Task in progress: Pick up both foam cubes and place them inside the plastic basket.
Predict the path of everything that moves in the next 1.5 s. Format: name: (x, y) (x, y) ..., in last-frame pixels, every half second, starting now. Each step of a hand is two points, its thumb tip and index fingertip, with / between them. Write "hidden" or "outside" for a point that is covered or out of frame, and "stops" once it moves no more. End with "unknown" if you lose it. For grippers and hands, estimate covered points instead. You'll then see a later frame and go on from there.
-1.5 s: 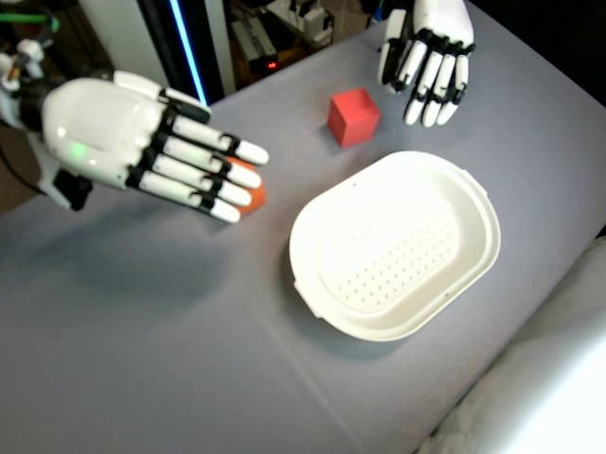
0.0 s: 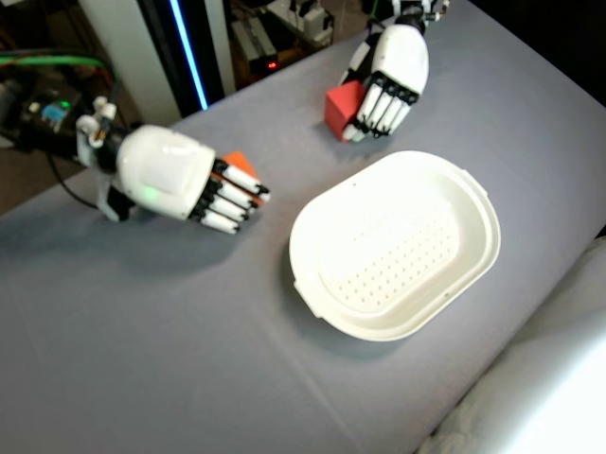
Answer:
red foam cube: (349, 111) (394, 117) (423, 151) (408, 186)
orange foam cube: (236, 182) (292, 178) (333, 196) (371, 236)
left robot hand: (214, 170)/(268, 197) (266, 164)/(328, 187) (308, 182)/(374, 214) (328, 164)/(401, 209)
right robot hand: (340, 92)/(346, 137) (381, 96)/(402, 144) (402, 136)/(438, 181) (397, 138)/(460, 181)

